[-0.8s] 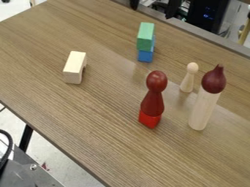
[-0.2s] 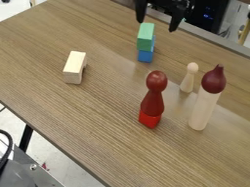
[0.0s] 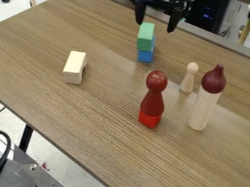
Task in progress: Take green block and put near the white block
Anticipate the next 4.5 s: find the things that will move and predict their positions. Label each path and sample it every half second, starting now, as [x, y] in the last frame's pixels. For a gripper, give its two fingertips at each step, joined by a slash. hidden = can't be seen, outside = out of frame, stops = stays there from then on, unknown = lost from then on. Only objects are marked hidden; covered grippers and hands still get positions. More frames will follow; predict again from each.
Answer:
green block: [146, 37] [146, 37] [146, 37] [137, 39] [137, 25] [141, 21] [131, 35] [116, 53] [106, 70] [100, 82]
blue block: [146, 48] [146, 48] [146, 48] [151, 48] stops
black robot gripper: [139, 24]/[170, 32] [135, 26]/[163, 34] [129, 28]/[155, 36] [126, 36]/[145, 41] [127, 23]/[146, 27] [131, 19]/[151, 23] [121, 34]/[142, 39] [105, 52]/[126, 58] [96, 67]/[117, 74] [90, 78]/[110, 86]

